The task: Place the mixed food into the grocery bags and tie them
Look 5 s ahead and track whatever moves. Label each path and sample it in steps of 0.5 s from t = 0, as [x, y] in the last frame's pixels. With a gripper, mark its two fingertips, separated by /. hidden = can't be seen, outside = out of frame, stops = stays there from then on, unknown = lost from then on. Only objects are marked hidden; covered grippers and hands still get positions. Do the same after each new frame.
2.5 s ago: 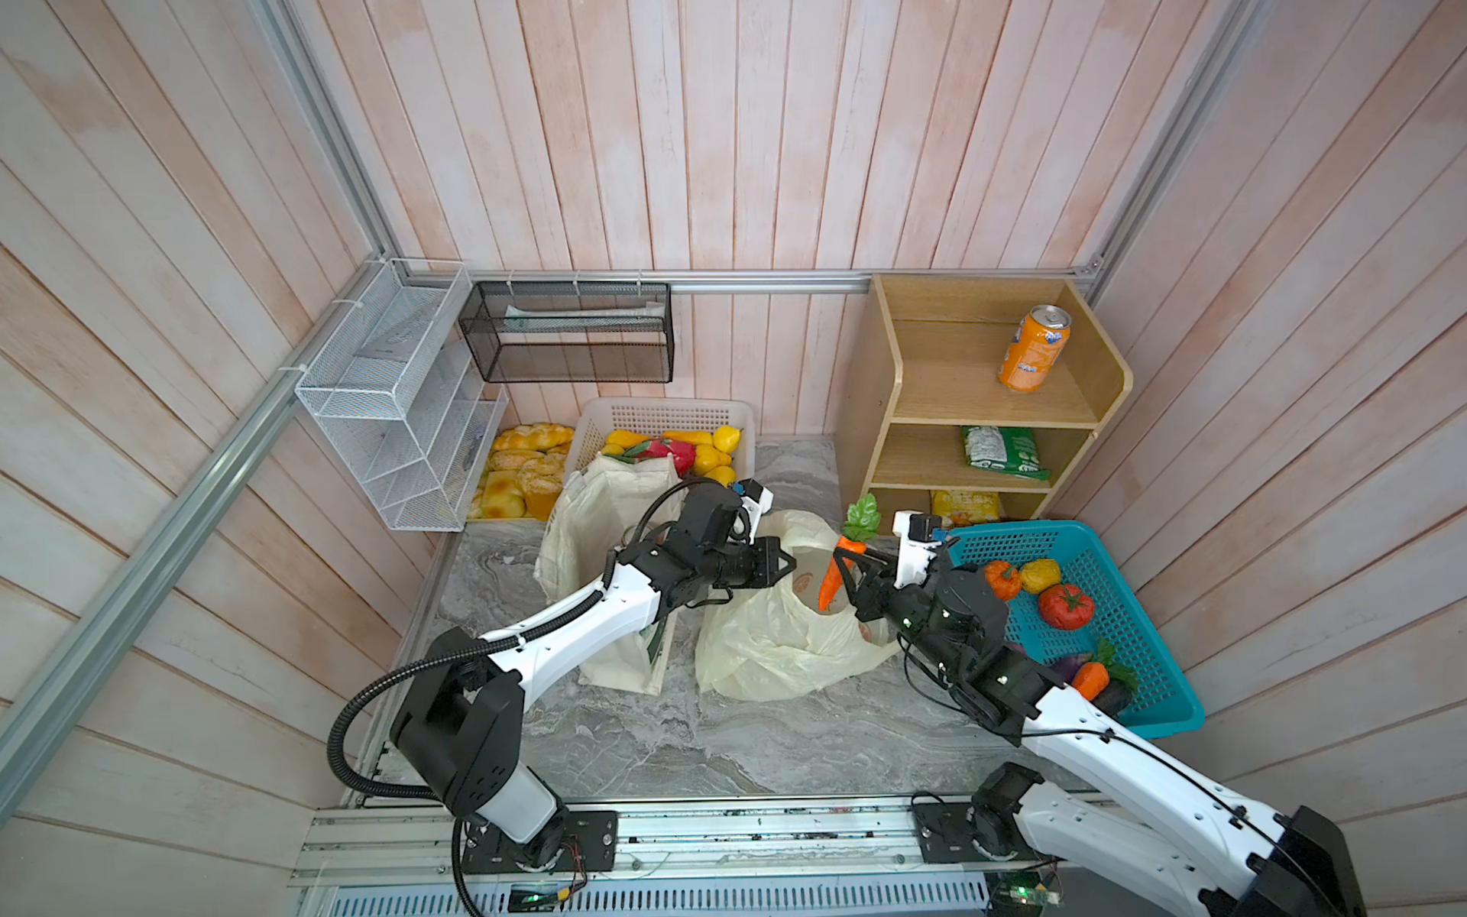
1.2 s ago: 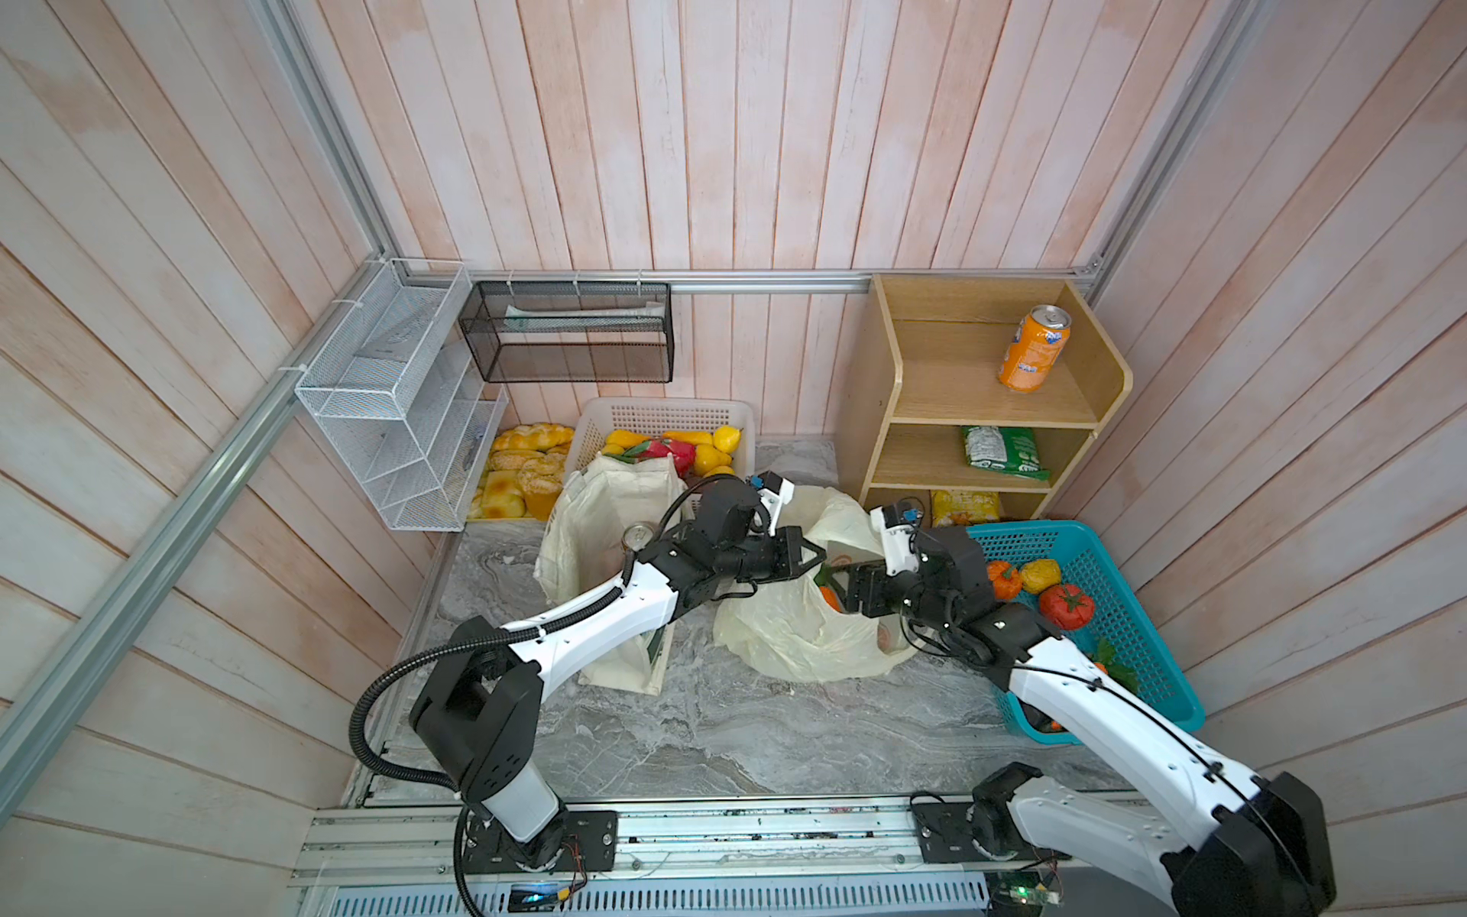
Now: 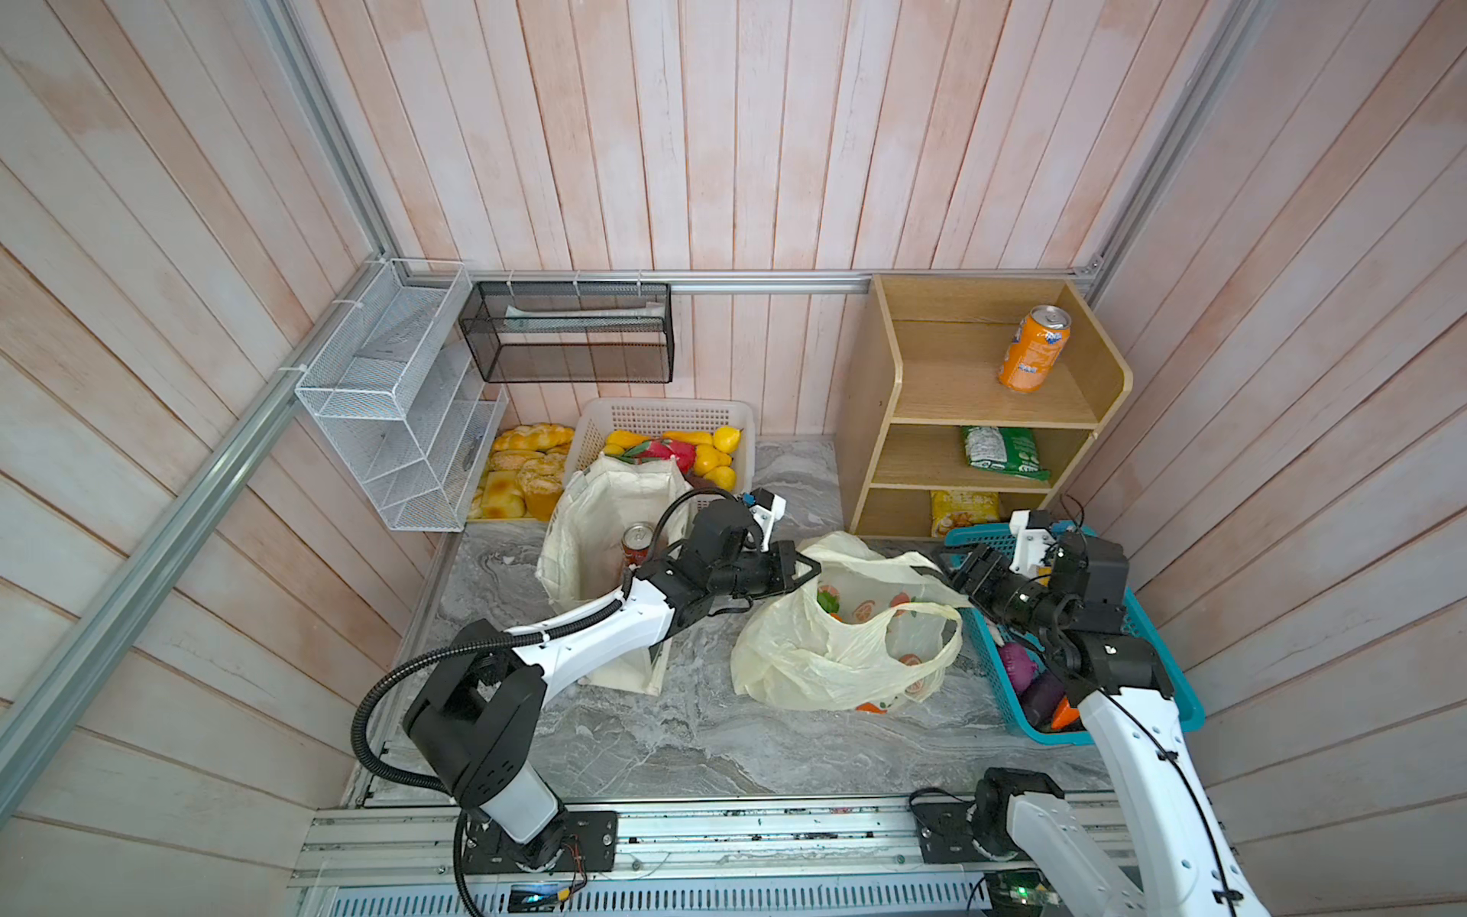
pale yellow plastic bag: [844, 628] [821, 616] [849, 622] [827, 622] [794, 619] [780, 614] [783, 620] [777, 612] [775, 605] [767, 592] [765, 584]
orange toy carrot: [834, 617] [821, 611] [837, 608] [819, 608] [794, 605] [782, 598] [791, 614] [791, 614] [775, 594] [767, 574] [761, 566]
robot's left gripper: [819, 569]/[819, 569] [793, 559]/[793, 559] [796, 560]/[796, 560] [784, 559]/[784, 559] [775, 554]/[775, 554] [748, 538]/[748, 538] [742, 542]/[742, 542] [733, 537]/[733, 537] [729, 537]/[729, 537] [743, 519]/[743, 519] [738, 514]/[738, 514]
robot's right gripper: [933, 551]/[955, 572] [848, 599]/[860, 601] [949, 511]/[970, 535] [883, 566]/[896, 579] [839, 618]/[853, 622] [852, 636]/[877, 641] [857, 638]/[873, 632] [846, 632]/[846, 615] [846, 605]/[855, 595] [814, 638]/[823, 632] [820, 688]/[833, 681]

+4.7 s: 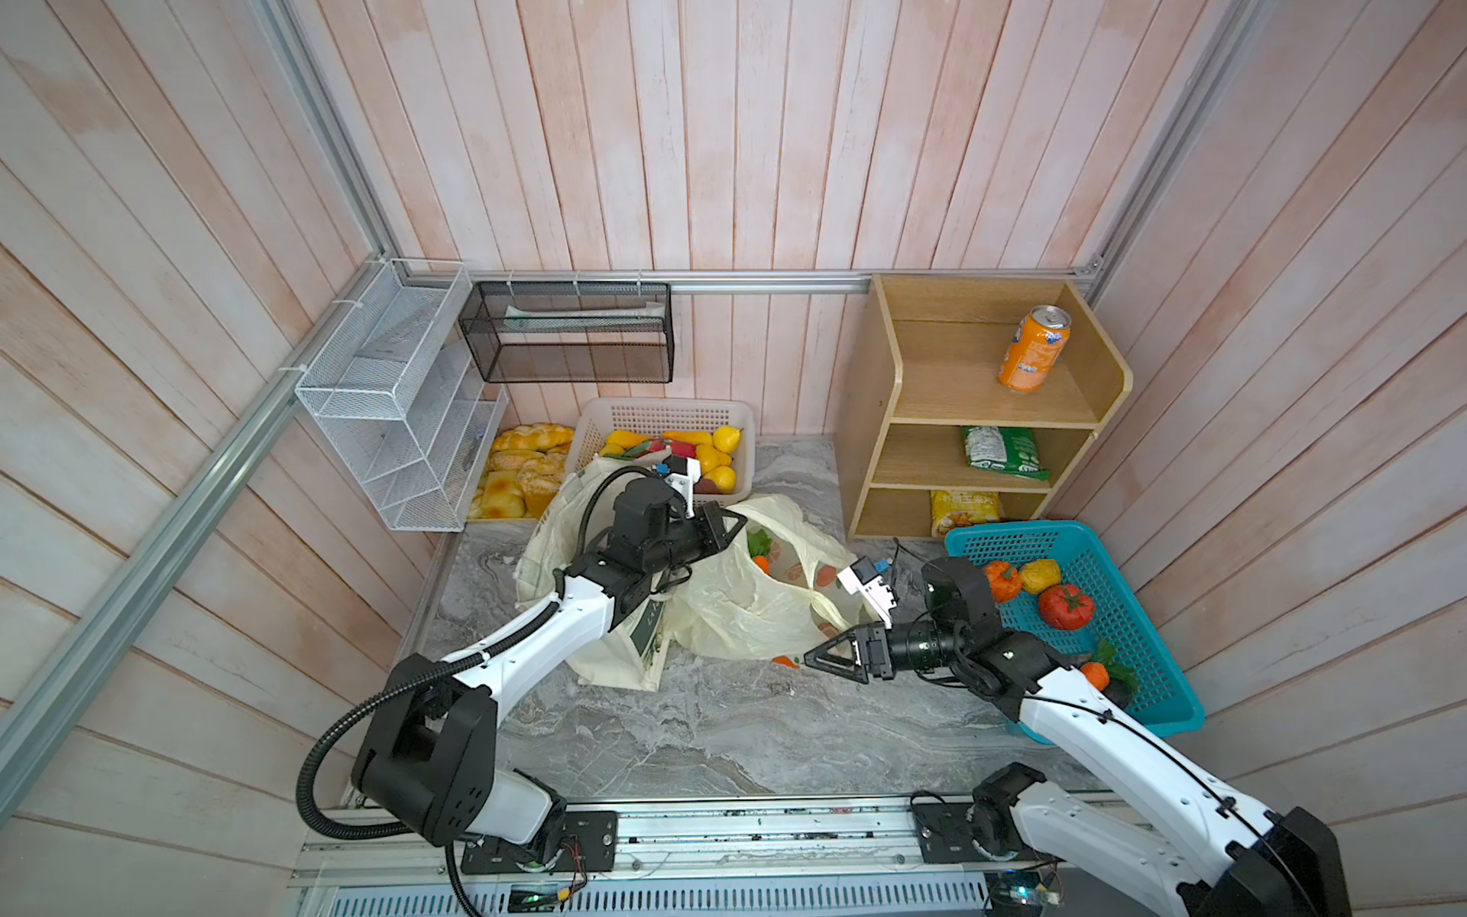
orange toy carrot: [1086, 685] [1086, 685] [1086, 685] [1086, 685] [1086, 685] [1080, 690] [1068, 683] [1059, 678] stops
robot's right gripper: [806, 658]/[818, 653] [837, 683]/[852, 676] [909, 564]/[948, 584] [1034, 568]/[1080, 621] [1057, 632]/[1098, 689] [1061, 657]/[1091, 712] [1053, 656]/[1075, 704] [1047, 647]/[1062, 684] [1050, 627]/[1062, 662] [1070, 653]/[1084, 685] [1058, 663]/[1070, 691]

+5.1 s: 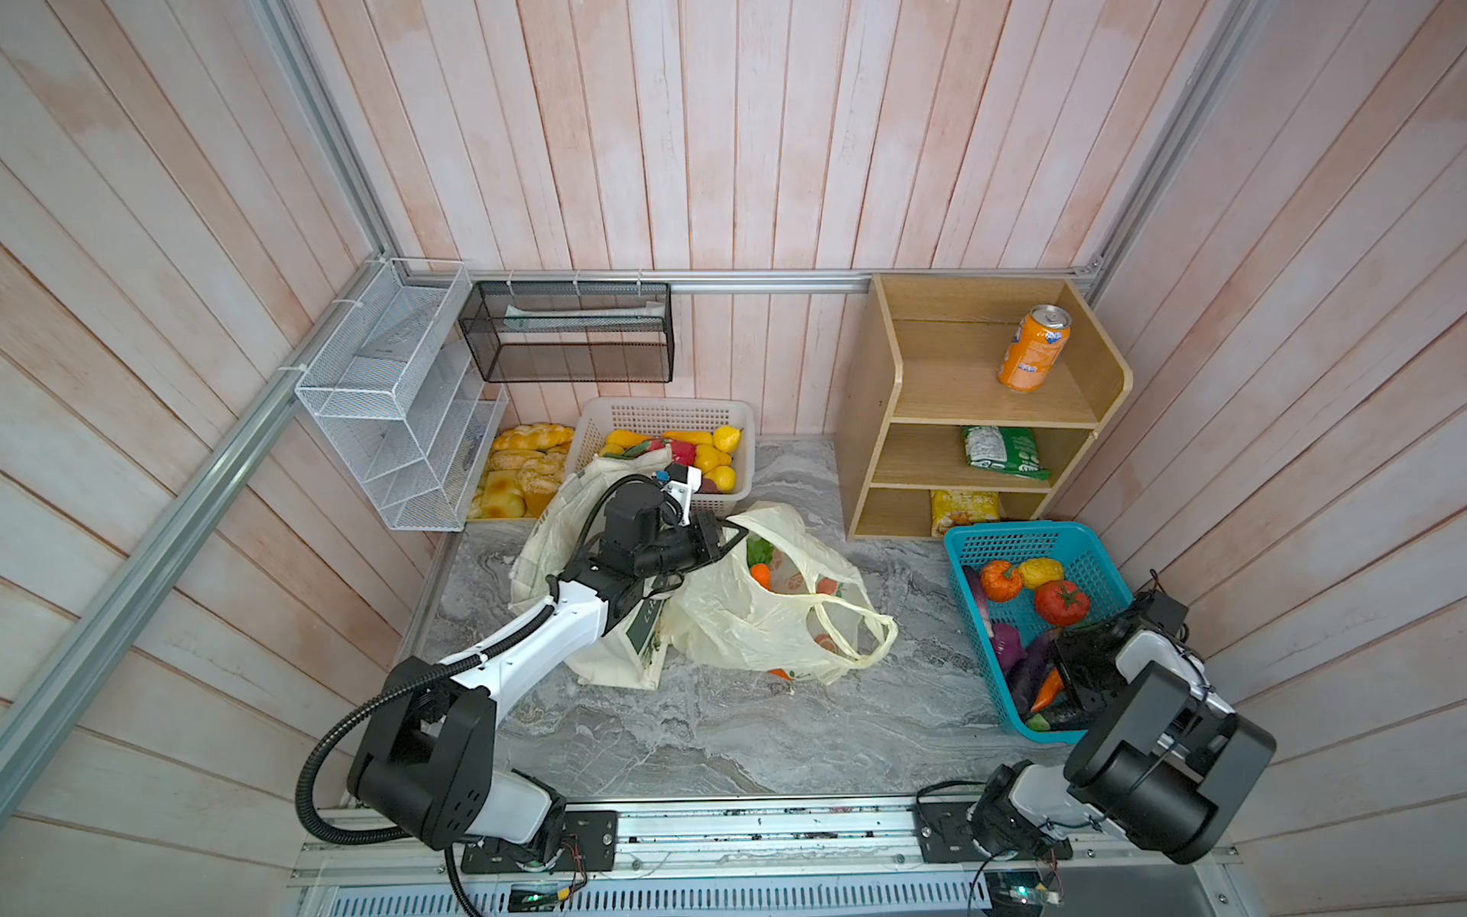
orange toy carrot: [761, 575] [761, 576] [761, 579] [759, 582] hidden [789, 587] [791, 589] hidden [798, 589] stops
orange toy carrot: [1059, 674] [1061, 655] [1050, 608] [969, 514] [851, 512] [823, 547] [815, 577] [821, 606] [821, 635] [839, 644] [839, 644]
purple toy onion: [1004, 642] [1011, 632] [1021, 617] [1018, 617] hidden [1018, 617] [1018, 617] [1018, 617] [1018, 617] [1018, 617] hidden
robot's left gripper: [746, 530]/[746, 530] [749, 531]/[749, 531] [749, 535]/[749, 535] [752, 544]/[752, 544] [781, 550]/[781, 550] stops
robot's right gripper: [1053, 663]/[1065, 691] [1059, 656]/[1066, 673] [1051, 612]/[1056, 628] [960, 508]/[966, 519] [828, 530]/[837, 530] [819, 558]/[831, 555] [816, 601]/[830, 596] [818, 625]/[831, 620] [786, 613]/[827, 596] [831, 590]/[868, 580] [869, 620]/[903, 620]

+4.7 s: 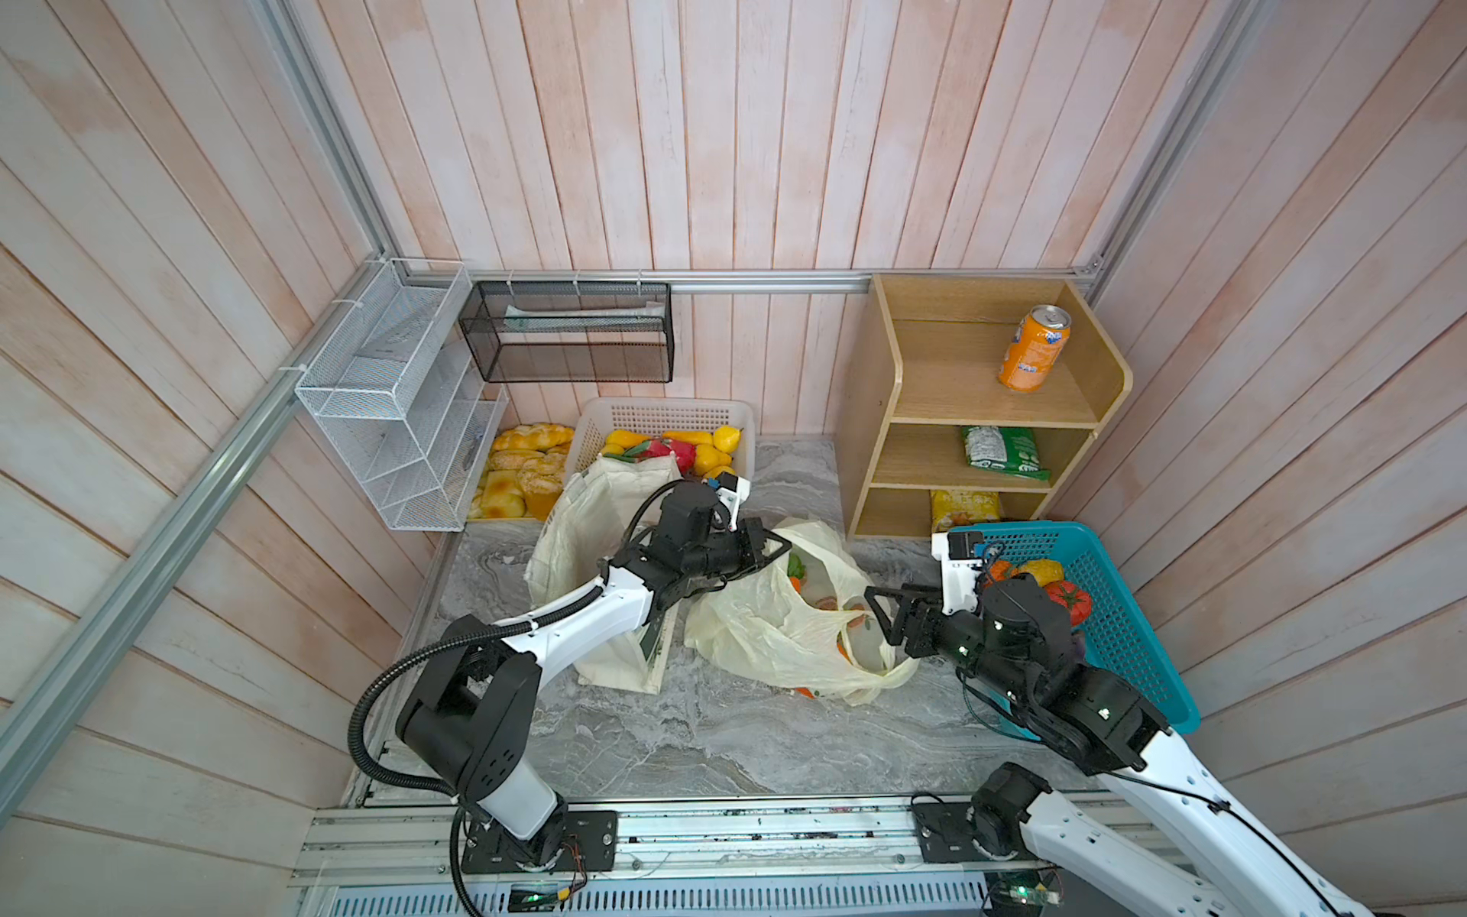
pale yellow plastic bag: [795, 614] [795, 614] [795, 614] [797, 604] [828, 580] [836, 573] [825, 576] [822, 585] [823, 580] stops
orange toy carrot: [798, 589] [798, 589] [798, 589] [795, 585] hidden hidden hidden hidden [834, 590] [826, 580] [822, 580]
robot's left gripper: [790, 545]/[790, 545] [790, 545]/[790, 545] [790, 545]/[790, 545] [789, 546]/[789, 546] [764, 499]/[794, 489] [785, 488]/[814, 493] [830, 529]/[857, 550] [839, 542]/[869, 561] [827, 548]/[827, 548] [815, 537]/[815, 537] [808, 541]/[808, 541]
robot's right gripper: [867, 591]/[901, 589] [880, 624]/[919, 630] [895, 630]/[928, 648] [906, 607]/[907, 607] [921, 508]/[923, 509] [882, 486]/[883, 486] [859, 493]/[860, 494] [831, 492]/[832, 493] [861, 483]/[876, 491] [893, 586]/[915, 600] [869, 593]/[895, 605]

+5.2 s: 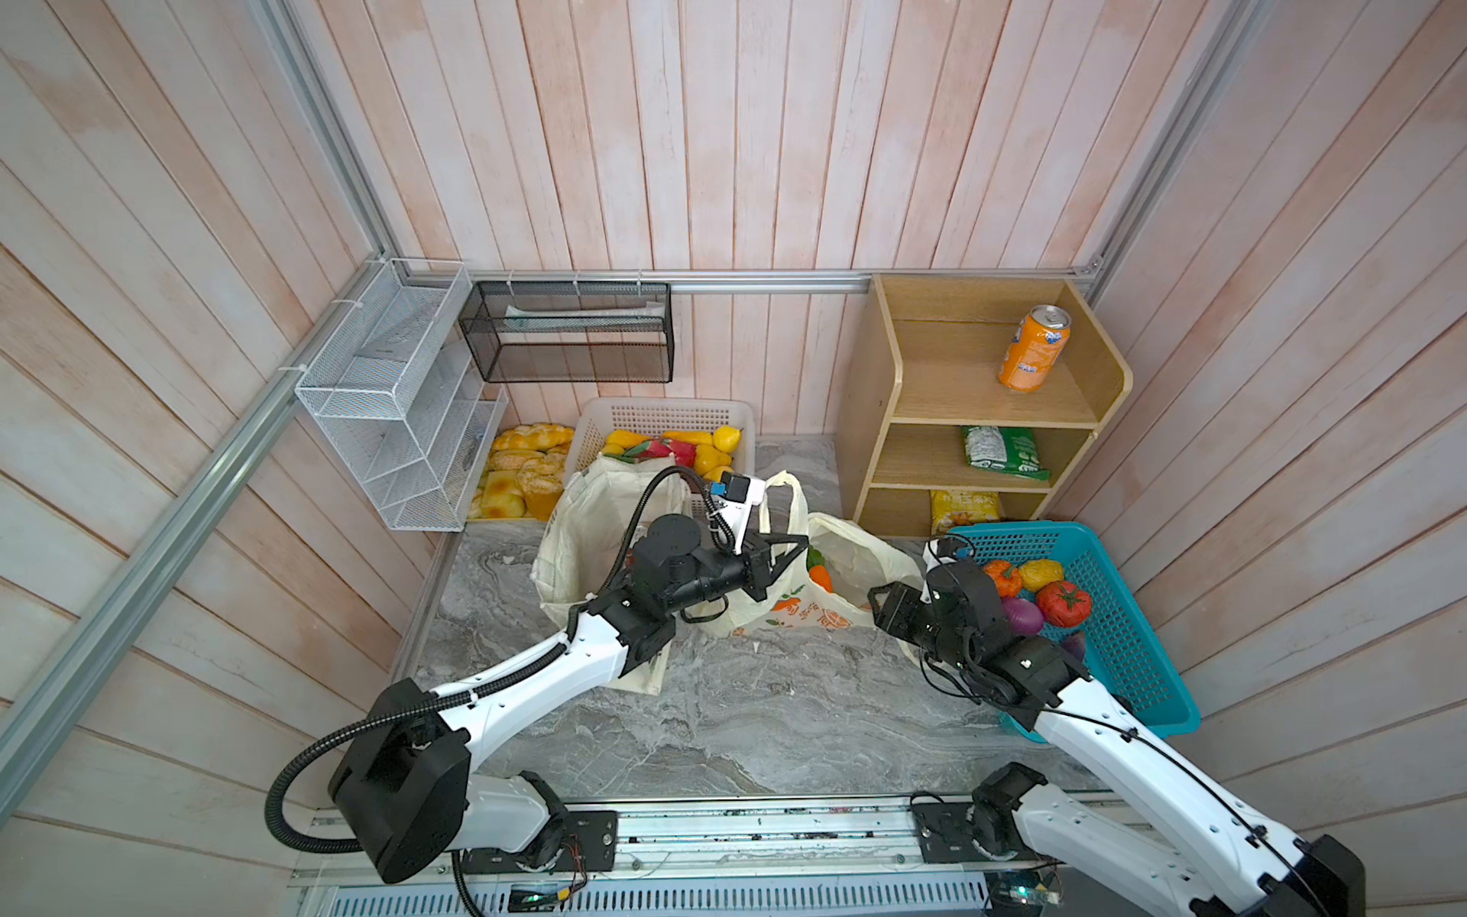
pale yellow plastic bag: [816, 573] [819, 576] [830, 586] [853, 606] [855, 596] [852, 604] [853, 612] [861, 609] [872, 605] [887, 603] [885, 605]
orange toy carrot: [821, 580] [822, 590] [841, 610] [886, 646] [874, 620] [864, 613] stops
orange toy carrot: hidden hidden [838, 605] [897, 646] [891, 632] [879, 629] [872, 630] [873, 629] stops
robot's left gripper: [807, 541]/[807, 541] [802, 543]/[802, 543] [809, 535]/[809, 535] [830, 544]/[830, 544] [826, 547]/[826, 547] [820, 546]/[820, 546] [824, 558]/[824, 558] [825, 558]/[826, 559] [775, 526]/[801, 542] [790, 513]/[832, 546] [805, 512]/[852, 549]
robot's right gripper: [871, 592]/[898, 604] [883, 602]/[885, 603] [901, 531]/[902, 532] [933, 524]/[934, 525] [947, 518]/[969, 539] [929, 497]/[952, 512] [810, 505]/[833, 507] [800, 500]/[801, 500] [819, 485]/[820, 485] [837, 484]/[838, 485] [834, 491]/[835, 491]

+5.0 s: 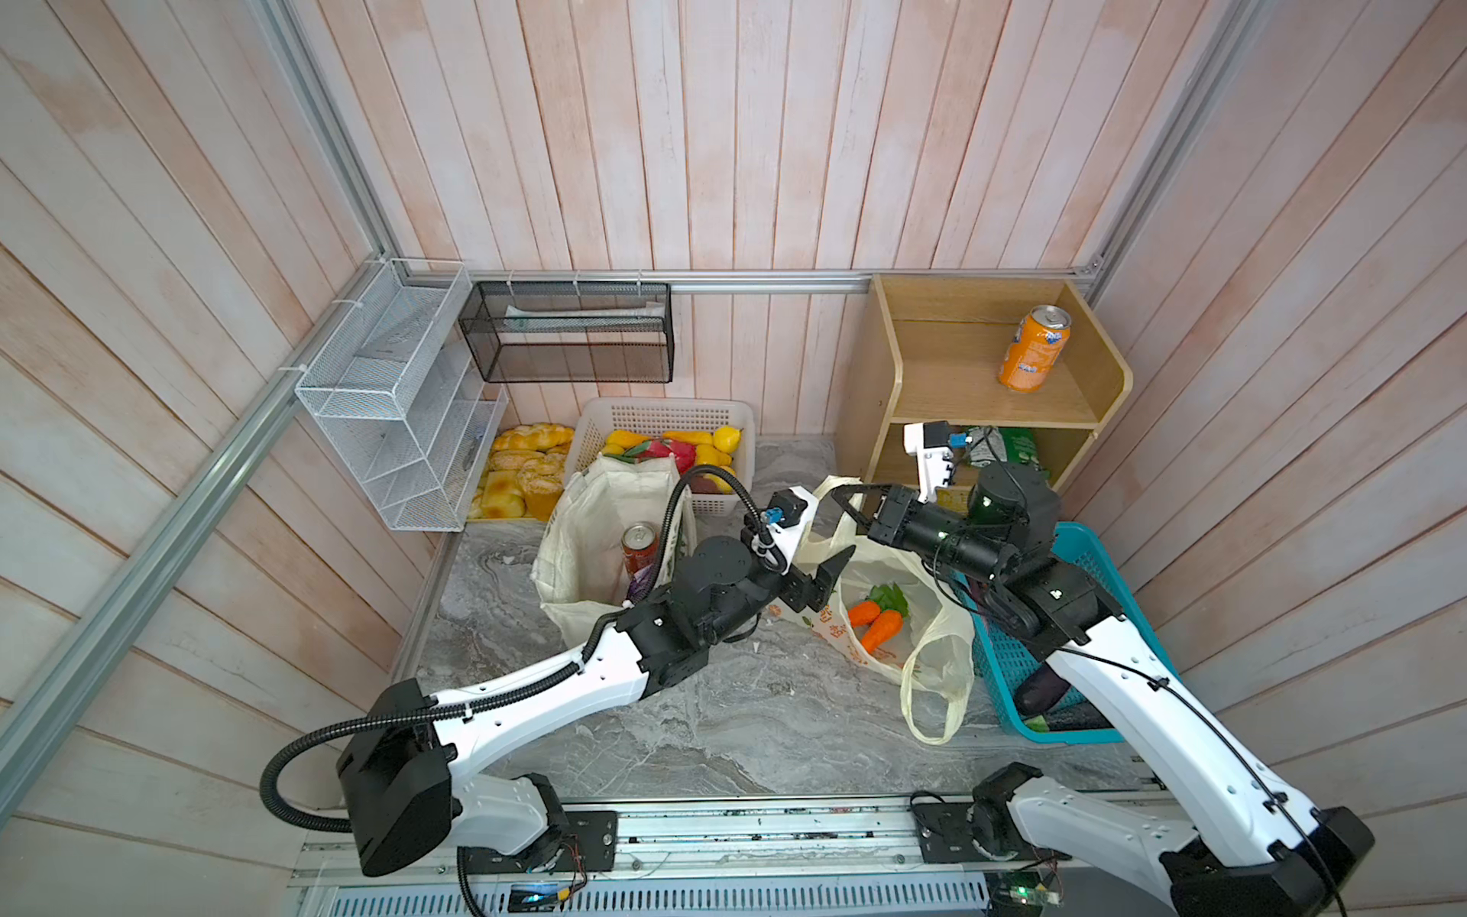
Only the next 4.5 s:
pale yellow plastic bag: [885, 605] [889, 603] [880, 594] [878, 601] [873, 608] [860, 608] [865, 610] [869, 610] [835, 586] [816, 582]
orange toy carrot: [866, 610] [866, 608] [855, 603] [856, 609] [854, 615] [839, 617] [844, 618] [846, 607] [844, 603] [834, 601]
orange toy carrot: [883, 624] [883, 619] [869, 614] hidden hidden [853, 628] [857, 630] [860, 620] [860, 610] [850, 608]
robot's left gripper: [805, 512]/[852, 549] [837, 530]/[837, 530] [816, 525]/[816, 525] [840, 552]/[840, 552] [847, 558]/[847, 558] [797, 516]/[833, 546] [829, 531]/[851, 552] [826, 556]/[826, 556] [789, 530]/[789, 530] [766, 521]/[766, 521]
robot's right gripper: [834, 491]/[835, 491] [827, 492]/[829, 492] [874, 461]/[889, 463] [816, 489]/[820, 475] [809, 481]/[809, 481] [825, 485]/[825, 485] [826, 488]/[826, 487] [821, 490]/[825, 489] [886, 558]/[903, 559] [864, 614]/[888, 617]

